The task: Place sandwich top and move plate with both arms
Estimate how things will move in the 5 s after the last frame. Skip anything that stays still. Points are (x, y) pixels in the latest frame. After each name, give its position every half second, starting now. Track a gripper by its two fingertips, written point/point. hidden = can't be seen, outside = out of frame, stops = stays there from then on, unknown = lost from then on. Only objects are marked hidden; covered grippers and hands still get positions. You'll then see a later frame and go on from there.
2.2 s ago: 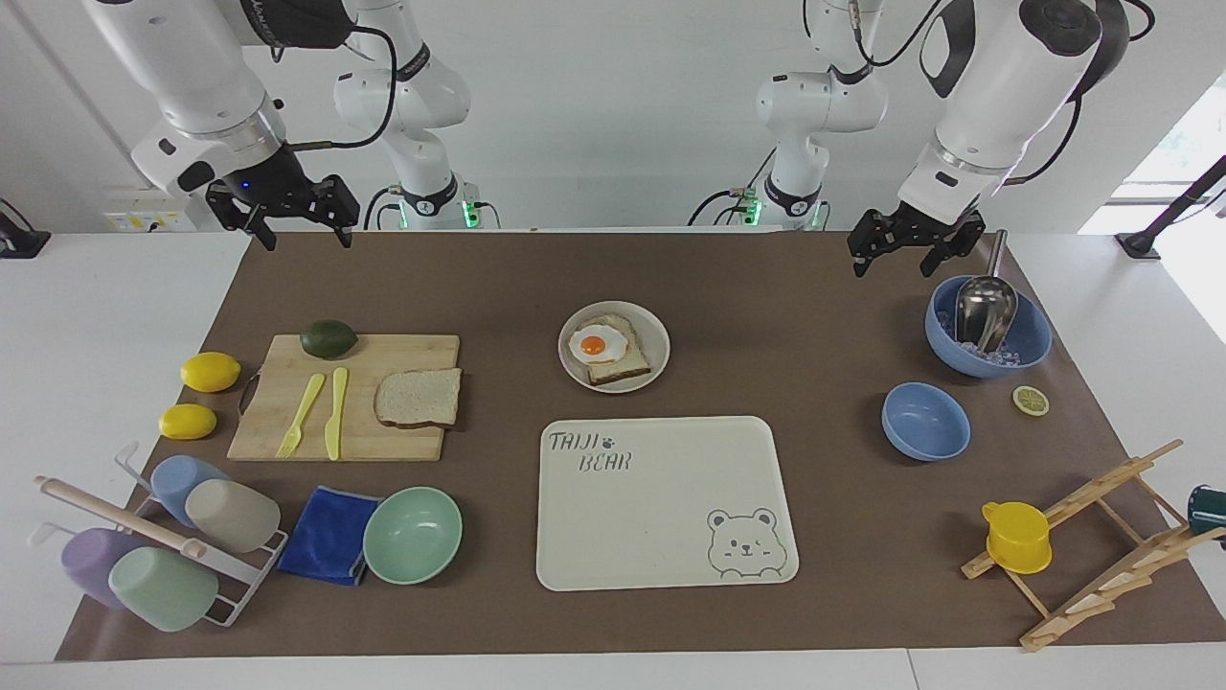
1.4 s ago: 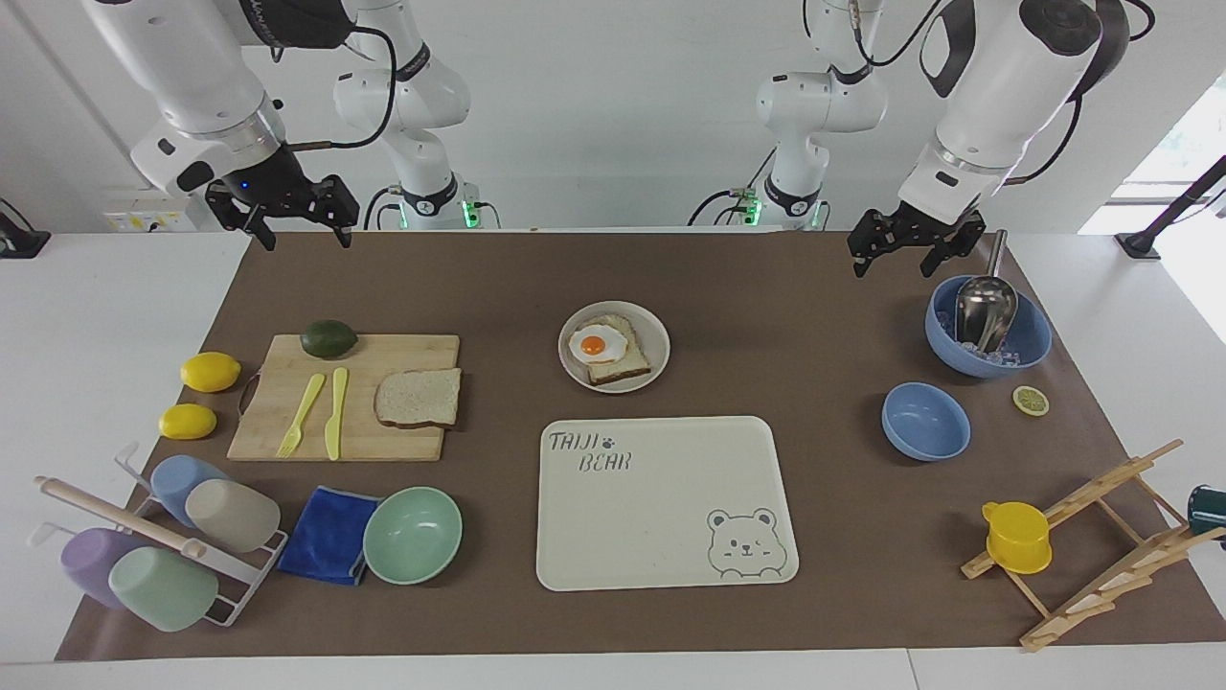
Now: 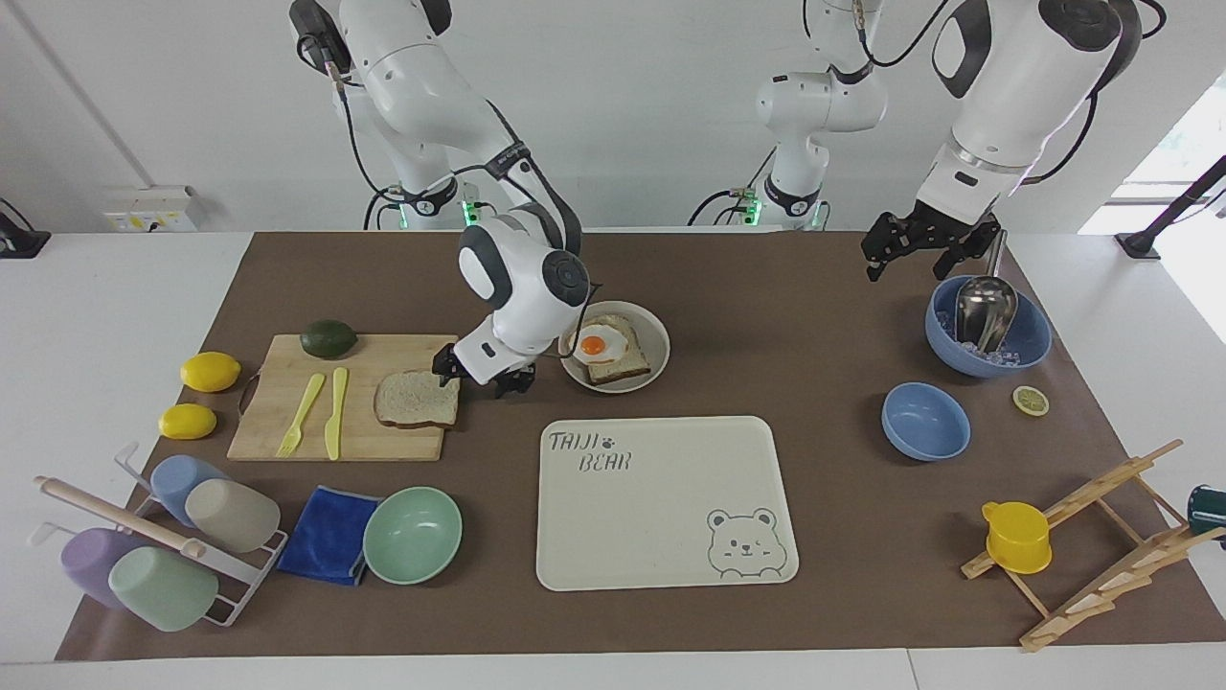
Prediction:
plain bread slice: (418, 397) (416, 399) (416, 397) (435, 367) (460, 331) (532, 316) (580, 327) (596, 338) (603, 342) (613, 340) (615, 339)
robot's right gripper: (435, 390)/(485, 401) (429, 393)/(475, 402) (433, 389)/(467, 395) (442, 383)/(451, 385) (472, 312)/(477, 313) (586, 289)/(591, 290) (602, 312)/(607, 313) (609, 315)/(614, 316) (618, 315)/(645, 316) (577, 305)/(633, 310) (388, 254)/(456, 260)

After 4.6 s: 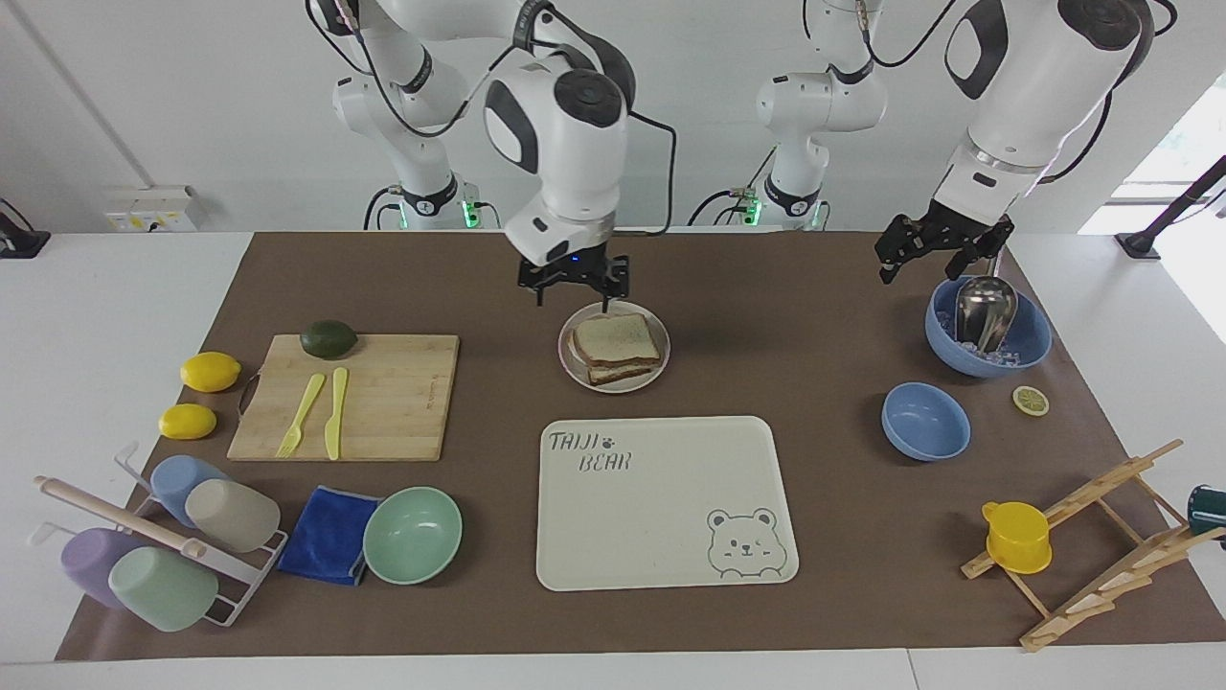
robot's left gripper: (889, 278)/(950, 274) (889, 278)/(950, 274) (884, 282)/(945, 278) (773, 319)/(827, 317) (681, 336)/(729, 336) (667, 344)/(711, 344) (662, 345)/(701, 345) (660, 348)/(692, 348) (661, 347)/(676, 347) (663, 346)/(666, 346) (663, 346)/(665, 346)
robot's right gripper: (544, 301)/(602, 308) (363, 242)/(432, 248) (263, 239)/(334, 241) (267, 247)/(337, 247) (255, 249)/(325, 248) (253, 255)/(322, 257) (252, 254)/(320, 256) (265, 256)/(332, 255) stops

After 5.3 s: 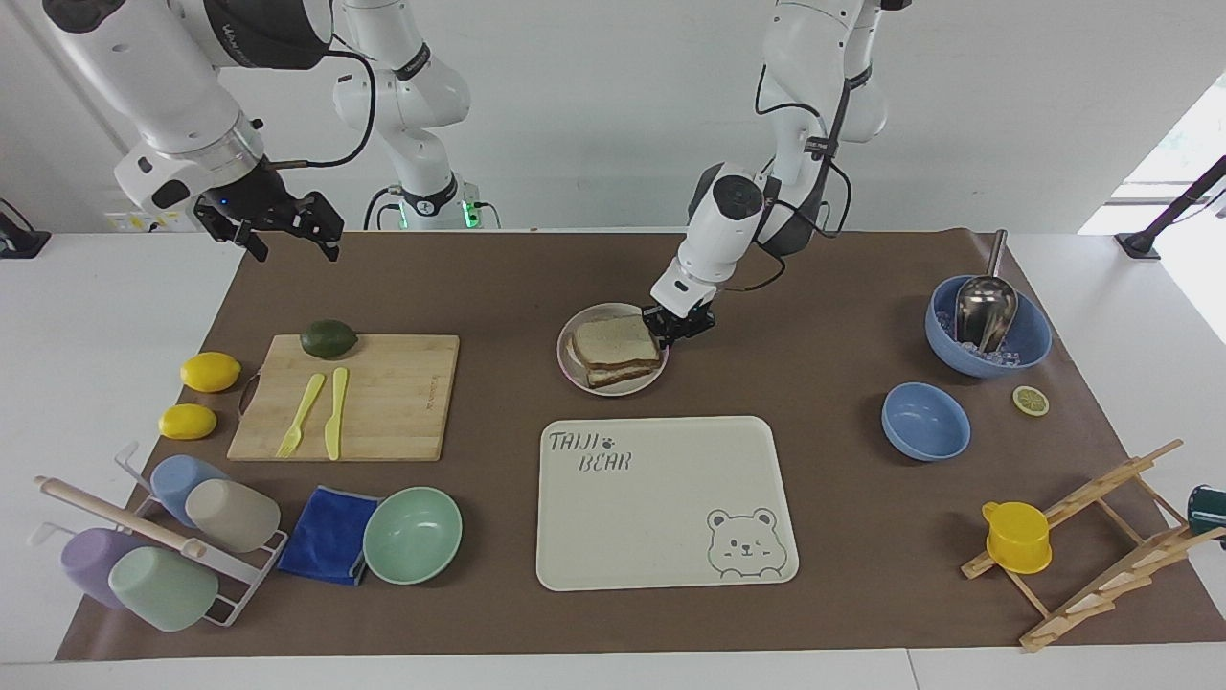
plain bread slice: (615, 343) (636, 358) (665, 404) (679, 452) (675, 472) (667, 481) stops
round white plate: (611, 349) (634, 364) (660, 410) (674, 456) (670, 478) (663, 487) stops
egg-topped bread slice: (615, 355) (637, 372) (666, 417) (679, 465) (673, 486) (665, 495) stops
robot's left gripper: (664, 348)/(666, 348) (688, 356)/(690, 356) (725, 395)/(727, 395) (738, 450)/(740, 449) (734, 473)/(736, 473) (724, 478)/(726, 477) (711, 476)/(749, 476) (760, 481)/(808, 478) (854, 408)/(911, 403) (877, 303)/(940, 300) (865, 273)/(926, 273)

